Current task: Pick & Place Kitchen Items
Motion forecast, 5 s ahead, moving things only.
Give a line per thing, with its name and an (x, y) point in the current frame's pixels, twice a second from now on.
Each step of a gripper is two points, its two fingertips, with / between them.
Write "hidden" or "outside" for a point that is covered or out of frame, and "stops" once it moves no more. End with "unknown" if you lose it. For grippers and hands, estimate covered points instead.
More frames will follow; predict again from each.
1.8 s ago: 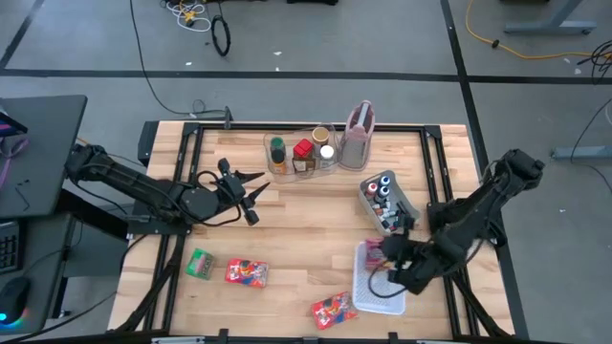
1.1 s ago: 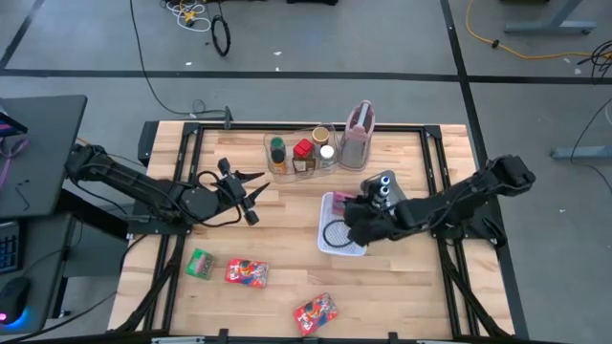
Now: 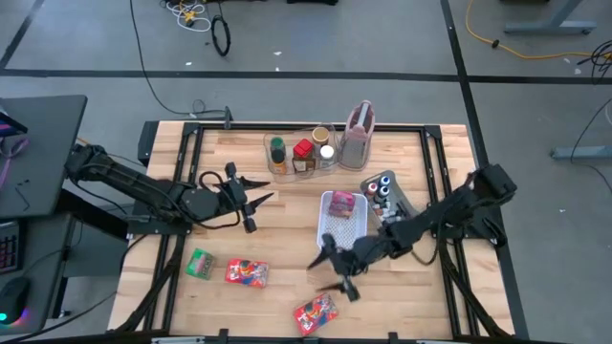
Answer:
robot's left gripper: (270, 183)/(273, 193) (270, 185)/(274, 194) (270, 186)/(274, 195) (271, 193)/(274, 202) (273, 199)/(274, 209) stops
robot's right gripper: (316, 289)/(308, 267) (318, 323)/(306, 301) (316, 324)/(308, 301) (308, 324)/(301, 300) (305, 317)/(300, 293) (304, 318)/(299, 294) (309, 327)/(302, 299) (312, 327)/(305, 299) (315, 329)/(306, 301) (313, 322)/(308, 303) (305, 309)/(303, 298)

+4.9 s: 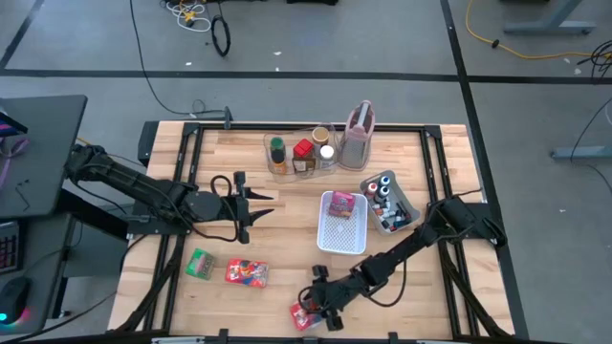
white perforated basket: (342, 223) (342, 223) (342, 223) (340, 221) (338, 218) (336, 216) stops
red snack pack: (311, 312) (305, 300) (316, 261) (322, 240) (327, 224) (331, 211) (331, 212) (336, 211) (336, 210) (336, 206) (337, 202)
robot's right gripper: (307, 312)/(305, 299) (301, 298)/(300, 293) (308, 266)/(308, 265) (346, 216)/(346, 216) (340, 206)/(343, 204) (331, 206)/(342, 198) (309, 212)/(319, 196) (317, 223)/(318, 207) (327, 210)/(328, 197) (327, 204)/(328, 202) (332, 192)/(333, 191)

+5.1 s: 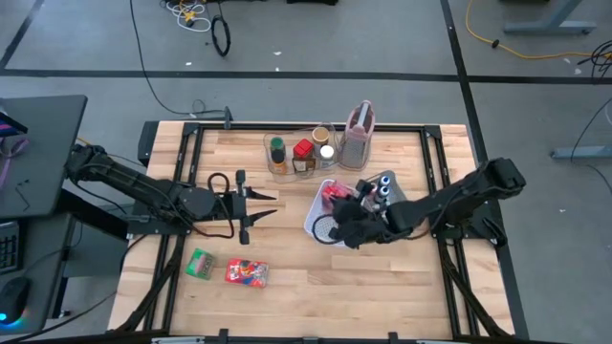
robot's left gripper: (276, 199)/(277, 210) (276, 198)/(277, 209) (276, 198)/(277, 209) (277, 205)/(277, 216) (270, 216)/(269, 227) (218, 220)/(227, 232) (199, 241)/(211, 255) (189, 252)/(203, 262) (198, 260)/(210, 271) (217, 271)/(225, 276) (212, 267)/(221, 276)
robot's right gripper: (331, 195)/(332, 194) (332, 193)/(335, 189) (322, 192)/(330, 181) (306, 213)/(310, 199) (306, 208)/(310, 194) (306, 190)/(311, 177) (306, 188)/(311, 175) (306, 189)/(311, 176) (306, 189)/(311, 176) (306, 189)/(311, 176) (305, 194)/(309, 180)

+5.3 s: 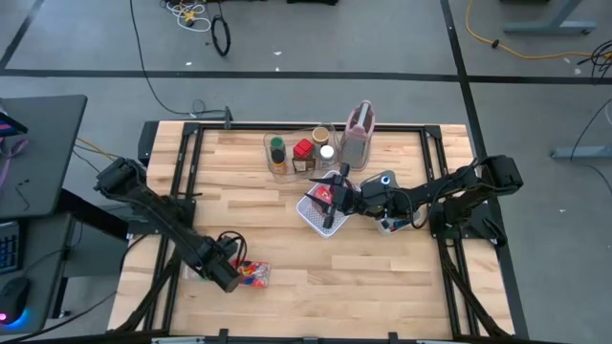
green snack pack: (199, 267) (203, 270) (198, 267) (218, 257) (258, 243) (299, 230) (312, 212) (308, 209) (306, 212) (307, 212) (310, 207)
red snack pack: (250, 273) (254, 273) (261, 272) stops
robot's left gripper: (215, 267)/(223, 274) (224, 272)/(235, 280) (213, 269)/(221, 275) (214, 269)/(214, 270) (250, 250)/(250, 250) (298, 239)/(298, 239) (290, 216)/(290, 216) (289, 215)/(289, 215) (286, 213)/(286, 214) (288, 211)/(288, 211) (310, 190)/(308, 194)
robot's right gripper: (305, 194)/(309, 180) (305, 194)/(309, 180) (305, 194)/(309, 180) (305, 194)/(309, 180) (310, 194)/(314, 181) (335, 194)/(340, 180) (336, 197)/(341, 185) (330, 204)/(334, 192) (315, 203)/(319, 192) (312, 203)/(312, 201) (313, 202)/(313, 201)

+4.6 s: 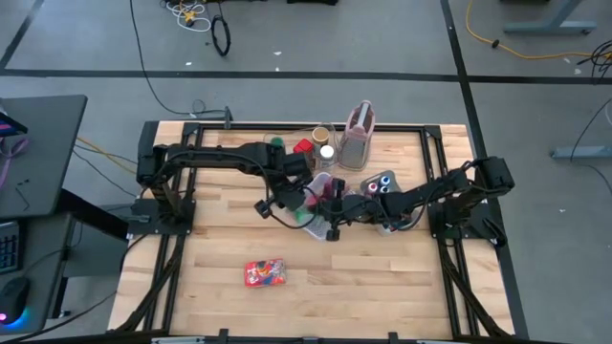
robot's left gripper: (291, 209)/(290, 210) (310, 189)/(307, 194) (296, 176)/(294, 183) (272, 196)/(271, 201) (268, 231)/(267, 236) (244, 253)/(249, 258) (243, 278)/(252, 280) (244, 285)/(253, 287) (238, 279)/(247, 280) (242, 273)/(250, 274) (249, 264)/(249, 265)
robot's right gripper: (311, 206)/(311, 206) (315, 196)/(315, 195) (319, 192)/(319, 192) (312, 233)/(311, 226) (303, 252)/(301, 236) (287, 259)/(284, 244) (285, 256)/(282, 241) (284, 249)/(281, 234) (285, 253)/(282, 238) (285, 252)/(281, 238) (287, 243)/(285, 229)

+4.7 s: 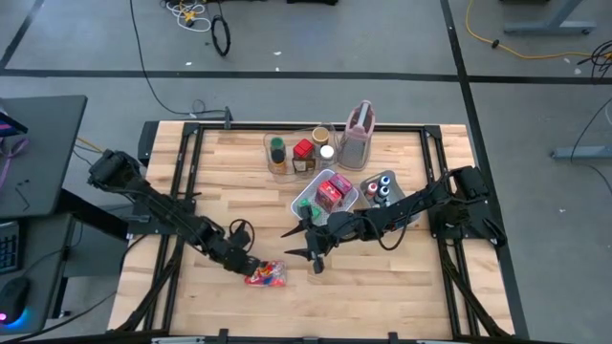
green snack pack: (310, 210) (310, 210) (310, 210) (312, 209) (314, 207) (317, 203) (322, 198) stops
red snack pack: (266, 273) (263, 262) (268, 248) (281, 232) (294, 216) (306, 202) (314, 201) (313, 203) stops
robot's left gripper: (247, 270)/(248, 271) (248, 257)/(248, 257) (251, 237)/(252, 237) (265, 229)/(265, 229) (279, 207)/(279, 208) (296, 187)/(296, 187) (312, 183)/(312, 183) (308, 188)/(307, 188) (309, 186)/(307, 191) (301, 173)/(302, 182) (261, 149)/(264, 160)
robot's right gripper: (284, 252)/(281, 237) (297, 239)/(295, 224) (311, 237)/(310, 223) (330, 234)/(329, 220) (344, 219)/(345, 206) stops

